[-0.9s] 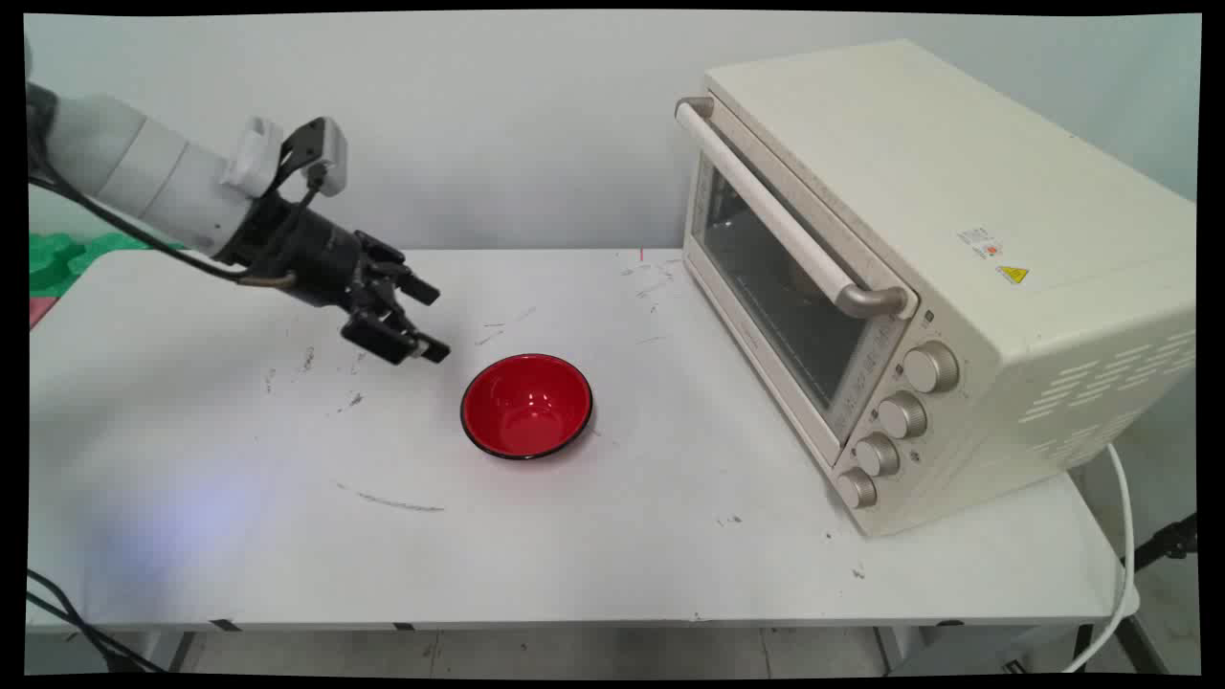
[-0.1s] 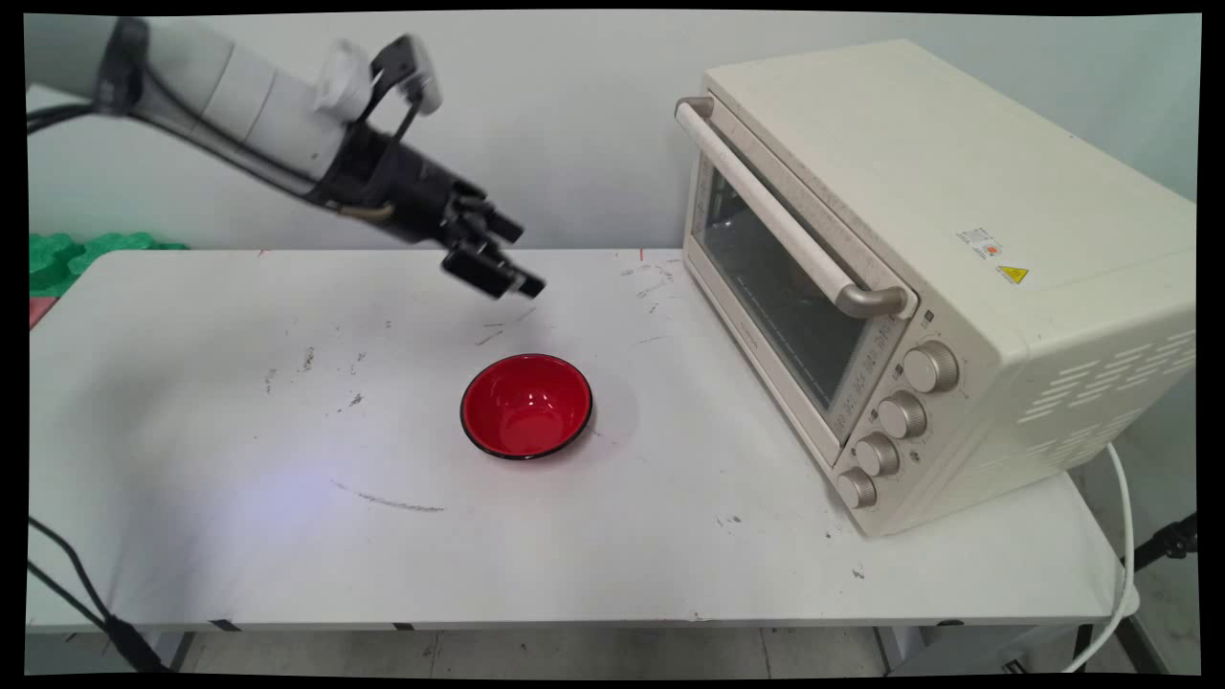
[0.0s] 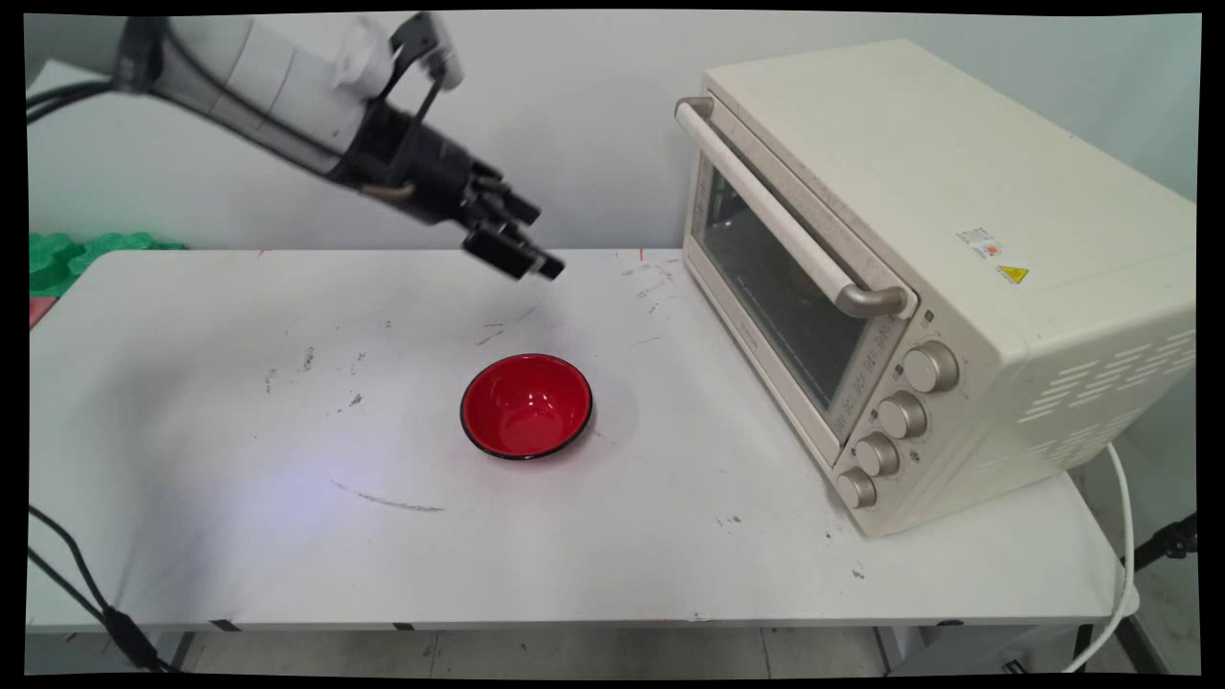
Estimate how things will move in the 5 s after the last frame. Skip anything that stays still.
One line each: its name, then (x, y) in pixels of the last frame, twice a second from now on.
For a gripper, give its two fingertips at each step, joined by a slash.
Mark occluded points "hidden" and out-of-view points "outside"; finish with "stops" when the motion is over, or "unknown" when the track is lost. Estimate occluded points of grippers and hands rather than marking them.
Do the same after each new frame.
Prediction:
oven door with glass window and handle: (781, 268) (781, 268) (781, 268) (781, 268) (781, 268) (781, 268) (780, 269) (776, 271) (764, 276) (746, 286) (725, 297)
black robot gripper: (559, 272)/(536, 216) (631, 213)/(611, 172) (702, 154)/(686, 127) (744, 130)/(726, 107) (759, 143)/(741, 120) (765, 159)/(749, 135) (763, 171)/(748, 146) (748, 172)/(732, 147) (720, 181)/(706, 157) (691, 203)/(678, 178) (659, 232)/(646, 207)

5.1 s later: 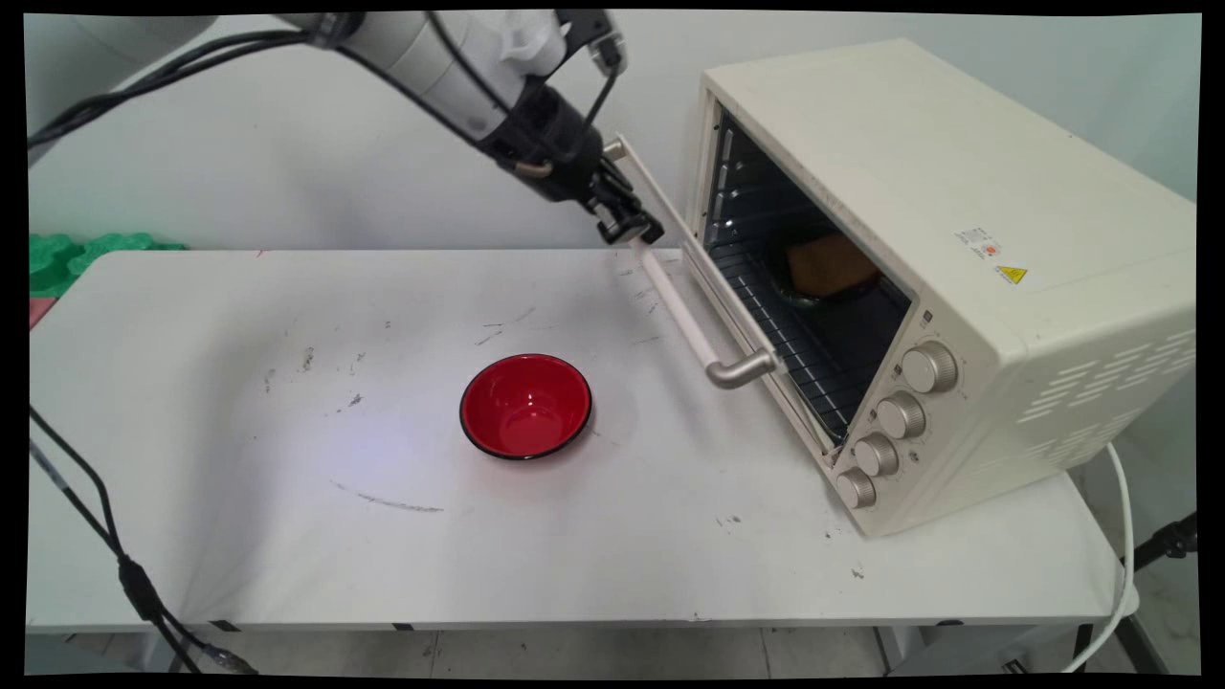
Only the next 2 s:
oven door with glass window and handle: (722, 299) (703, 311) (689, 322) (682, 329) (676, 337)
black robot gripper: (655, 235)/(641, 211) (624, 256)/(613, 231) (599, 274)/(588, 251) (591, 288)/(579, 265) (584, 302)/(570, 279)

